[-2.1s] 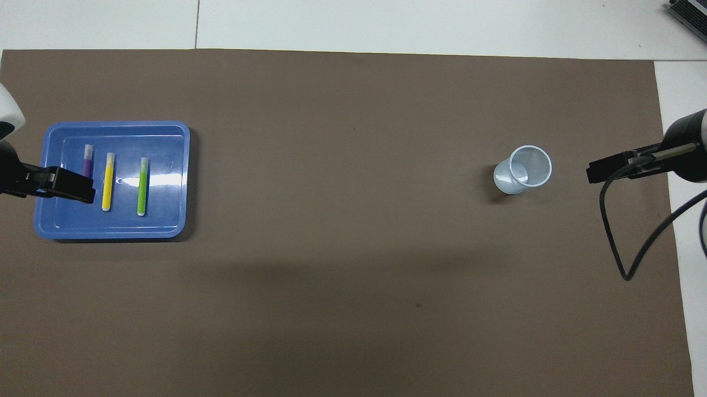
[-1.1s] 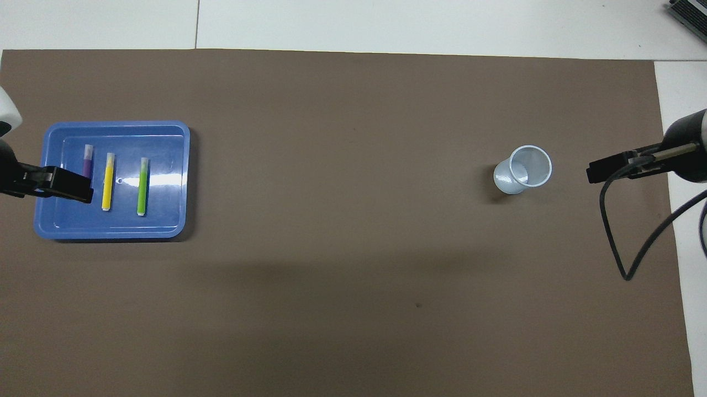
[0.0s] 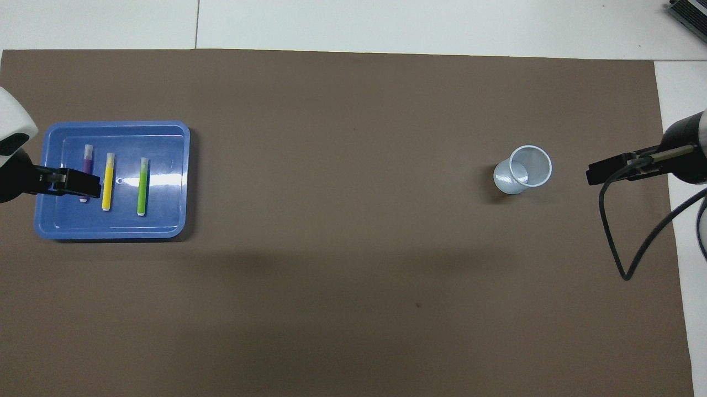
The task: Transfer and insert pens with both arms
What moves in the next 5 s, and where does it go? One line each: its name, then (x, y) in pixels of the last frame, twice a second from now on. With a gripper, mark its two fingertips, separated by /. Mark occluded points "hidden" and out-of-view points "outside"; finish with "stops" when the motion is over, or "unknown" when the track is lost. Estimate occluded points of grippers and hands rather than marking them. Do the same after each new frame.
robot's left gripper: (101, 190)/(43, 187) (123, 192)/(71, 189) (138, 184)/(89, 181) (146, 174)/(101, 173) (147, 171)/(107, 173) (148, 171)/(112, 173) (148, 171)/(115, 174) (152, 172)/(122, 174) (152, 173)/(124, 175) (152, 175)/(128, 177) (153, 178)/(131, 179)
robot's right gripper: (659, 167)/(600, 176) (662, 168)/(602, 176) (662, 168)/(602, 177) (661, 168)/(602, 177) (644, 170)/(586, 180) (640, 171)/(583, 181) (634, 171)/(577, 181) (623, 163)/(567, 175) (616, 164)/(561, 173) (603, 169)/(550, 175) (602, 170)/(549, 177)

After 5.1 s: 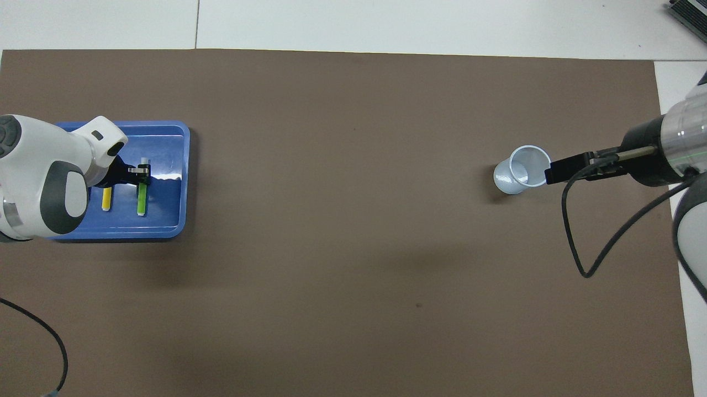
green pen: (143, 186) (142, 186) (139, 187) (143, 185) (183, 190) (243, 197) (296, 196) (339, 191) (356, 189) (369, 187) (371, 183)
robot's left gripper: (150, 178)/(136, 179) (146, 179)/(140, 179) (142, 179)/(135, 179) (149, 174)/(142, 176) (185, 181)/(179, 185) (249, 191)/(244, 197) (291, 189)/(288, 197) (347, 184)/(346, 193) (354, 185)/(354, 194) (361, 184)/(362, 193) (364, 181)/(365, 189)
robot's right gripper: (602, 170)/(549, 177) (602, 171)/(549, 175) (592, 167)/(538, 166) (575, 171)/(524, 164) (566, 171)/(515, 161) (508, 166)/(465, 138) (454, 165)/(421, 127) (421, 174)/(387, 137) (419, 180)/(386, 146) (414, 185)/(382, 154) (398, 190)/(370, 160)

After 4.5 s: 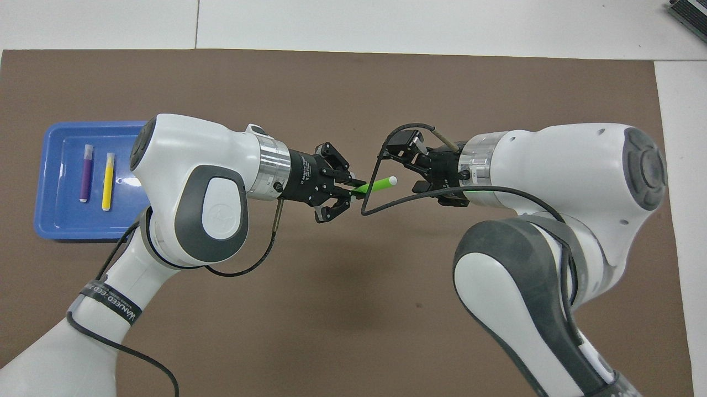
green pen: (369, 187) (371, 183) (372, 183) (372, 183) (372, 182) (373, 181) (392, 175) (428, 167) (485, 161) (543, 146) (537, 156)
robot's left gripper: (362, 184)/(362, 193) (364, 181)/(365, 189) (364, 180)/(365, 189) (364, 180)/(365, 189) (362, 178)/(363, 187) (362, 178)/(363, 187) (359, 162)/(362, 202) (345, 161)/(345, 210) (334, 178)/(325, 224) (319, 193)/(295, 233) (269, 188)/(233, 215)
robot's right gripper: (414, 185)/(382, 154) (398, 190)/(369, 160) (395, 187)/(371, 163) (393, 183)/(374, 165) (387, 177)/(381, 171) (387, 177)/(381, 171) (399, 170)/(392, 165) (450, 158)/(442, 157) (525, 146)/(517, 150) (558, 132)/(550, 138) (548, 144)/(540, 148)

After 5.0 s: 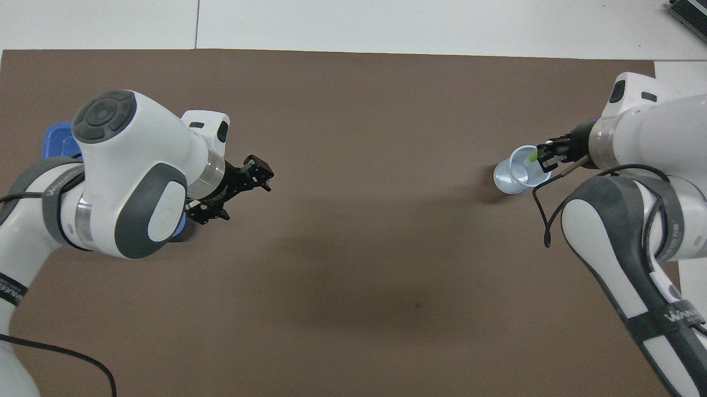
green pen: (537, 157) (538, 170) (525, 174) (521, 168) (520, 167) (520, 167) (520, 167) hidden hidden hidden hidden
robot's left gripper: (264, 186)/(227, 212) (207, 178)/(167, 195) (171, 177)/(129, 187) (150, 173)/(108, 179) (132, 159)/(93, 162) (125, 158)/(89, 158) (127, 167)/(95, 165) (129, 174)/(100, 172) (115, 173)/(109, 173) (113, 174)/(106, 173) (125, 173)/(118, 173)
robot's right gripper: (549, 145)/(542, 149) (550, 159)/(543, 163) (559, 156)/(533, 169) (572, 149)/(530, 168) (570, 149)/(526, 167) (570, 152)/(522, 163) (509, 165)/(462, 161) (469, 176)/(426, 156) (435, 187)/(397, 153) (429, 191)/(392, 157) (426, 193)/(390, 156)

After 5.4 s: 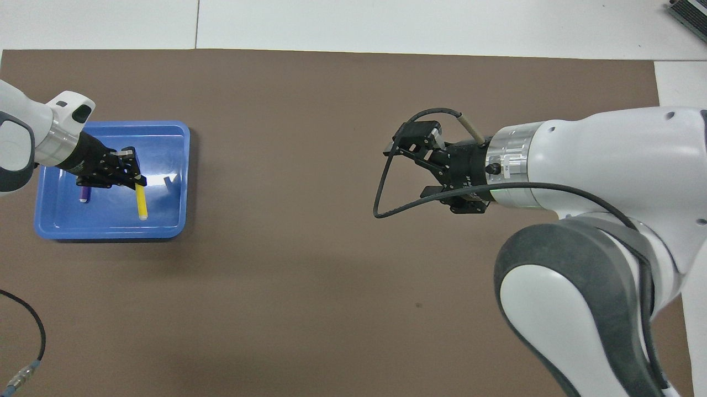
yellow pen: (140, 190) (185, 194) (245, 191) (293, 188) (330, 187) (341, 190) (343, 192) (344, 191) (344, 190) (349, 189) (387, 180)
robot's left gripper: (142, 180)/(135, 183) (187, 186)/(181, 191) (248, 186)/(243, 193) (294, 183)/(291, 191) (331, 179)/(329, 188) (339, 187)/(337, 196) (342, 189)/(340, 198) (339, 186)/(337, 195) (339, 186)/(337, 195) (341, 176)/(334, 206) (328, 168)/(315, 217)
robot's right gripper: (422, 191)/(388, 151) (420, 194)/(387, 155) (408, 207)/(374, 169) (381, 210)/(348, 171) (371, 210)/(339, 172) (370, 203)/(342, 169) (360, 196)/(345, 177) (357, 191)/(351, 184) (357, 191)/(351, 184) (356, 190)/(350, 182) (394, 179)/(387, 174)

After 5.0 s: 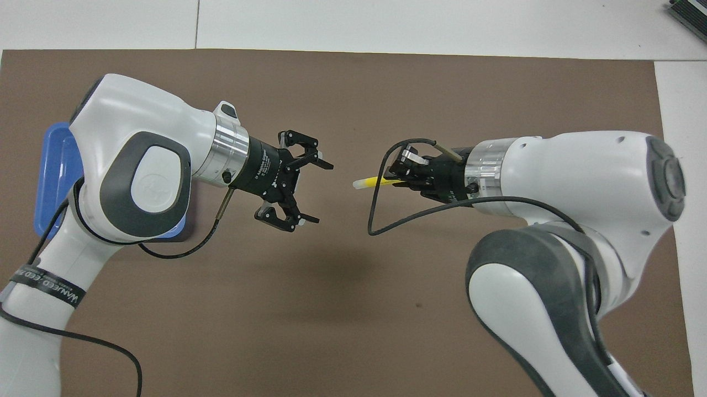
yellow pen: (382, 181) (449, 169) (516, 157) (547, 151) (549, 158) (545, 163) (533, 170) (530, 170) (532, 174) hidden hidden
robot's left gripper: (329, 167)/(317, 216) (314, 176)/(297, 222) (291, 192)/(262, 230) (260, 194)/(220, 219) (222, 187)/(179, 203) (169, 169)/(126, 179) (129, 162)/(88, 168) (102, 156)/(61, 157) (101, 152)/(63, 153) (96, 151)/(60, 150) (98, 161)/(64, 159)
robot's right gripper: (389, 180)/(382, 175) (459, 167)/(450, 167) (540, 149)/(532, 154) (565, 140)/(557, 146) (559, 152)/(551, 157) (567, 150)/(542, 167) (575, 143)/(535, 169) (567, 141)/(525, 165) (544, 156)/(500, 166) (500, 171)/(458, 162) (467, 187)/(426, 166)

